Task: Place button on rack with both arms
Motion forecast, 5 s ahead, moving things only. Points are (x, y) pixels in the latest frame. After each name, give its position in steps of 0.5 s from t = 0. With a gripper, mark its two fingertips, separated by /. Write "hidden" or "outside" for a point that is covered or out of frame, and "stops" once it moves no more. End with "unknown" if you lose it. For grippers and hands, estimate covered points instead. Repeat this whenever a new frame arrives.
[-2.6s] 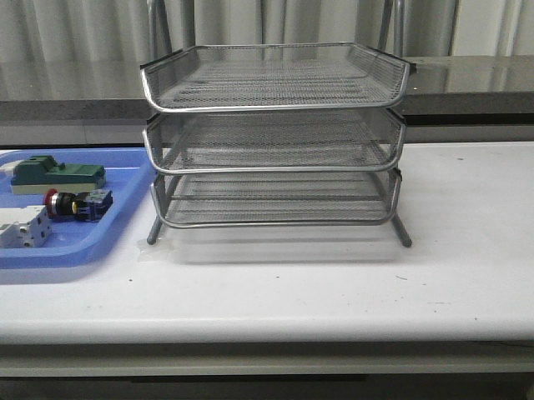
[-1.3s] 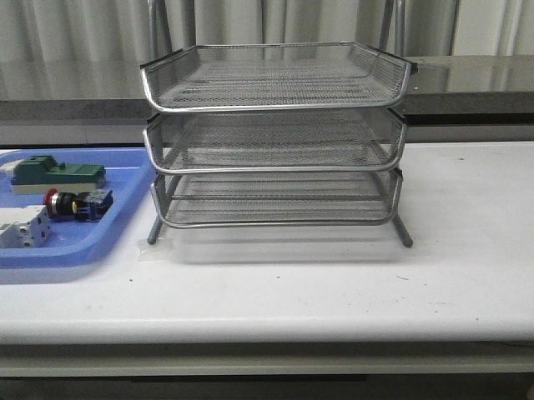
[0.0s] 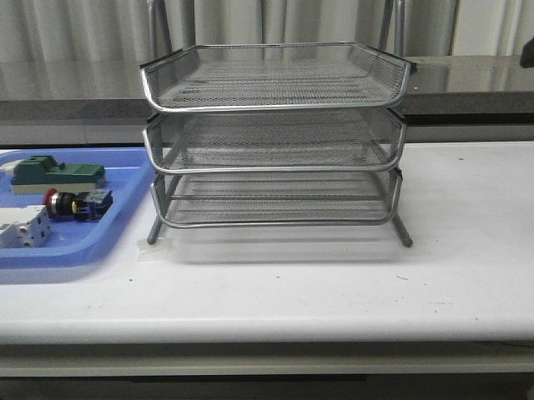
silver wire mesh tray: (275, 142) (275, 142) (275, 142) (275, 142) (273, 141) (273, 155) (275, 174) (275, 182) (274, 184) stops
robot's right gripper: (526, 63)/outside (442, 118)/(478, 153) (389, 130)/(416, 163) (362, 153)/(386, 184) (369, 163)/(377, 174) (375, 189)/(383, 201) (410, 234)/(421, 248) (410, 234)/(432, 259) (400, 220)/(438, 254) outside outside

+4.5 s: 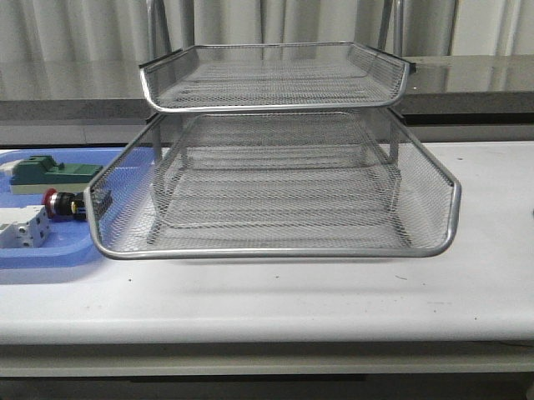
robot's left gripper: outside outside outside outside outside outside outside outside outside outside outside/(15, 54)

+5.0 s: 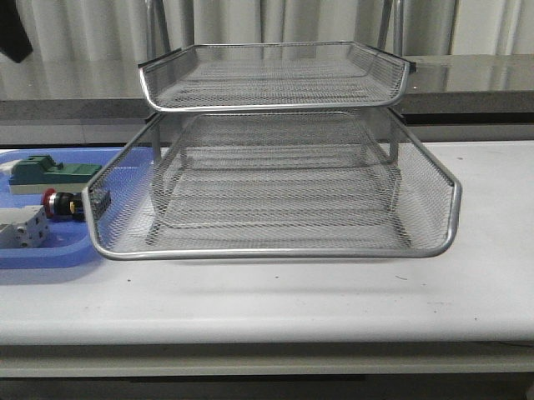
red push button switch: (78, 205) (78, 205) (78, 205) (78, 205) (78, 205) (78, 205) (77, 204) (73, 181) (58, 77) (86, 22) (155, 13)
robot's left gripper: outside/(15, 54) (65, 128)/(81, 146) (78, 176)/(82, 198) (82, 174)/(83, 198) (86, 185)/(87, 210) (89, 205)/(91, 230) (90, 211)/(91, 224) (88, 190)/(88, 202) (73, 81)/(74, 92) outside/(83, 7) (185, 10)/(189, 22)

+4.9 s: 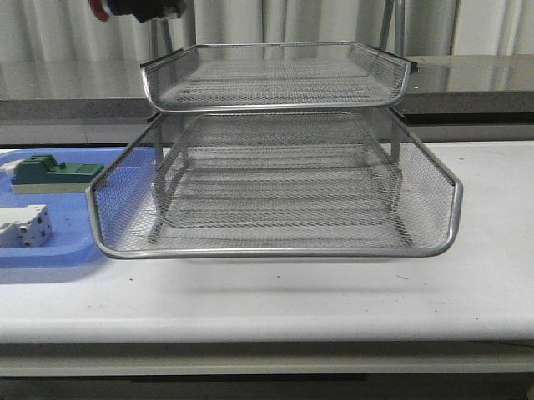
red push button switch: (137, 3) (229, 54) (249, 140) (251, 179) (251, 187) stops
robot's left gripper: outside/(162, 8) (259, 58)/(262, 72) (279, 149)/(284, 164) (278, 148)/(287, 173) (275, 106)/(288, 129) outside outside outside outside outside outside

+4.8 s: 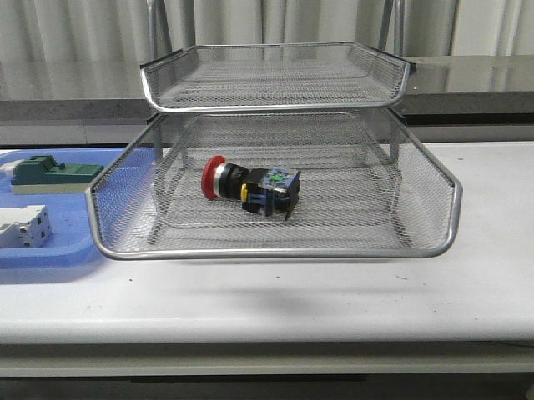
red push button switch: (251, 187) (251, 187) (251, 187) (251, 187) (251, 187) (251, 187) (254, 166) (259, 138) stops
silver wire mesh tray: (273, 187) (273, 187) (273, 187) (273, 187) (273, 187) (273, 187) (274, 169) (275, 146) stops
robot's right gripper: outside outside outside outside (494, 259)/(494, 259) (339, 324)/(339, 324) (308, 266)/(308, 266) (289, 178)/(289, 178) (314, 116)/(314, 116) outside outside

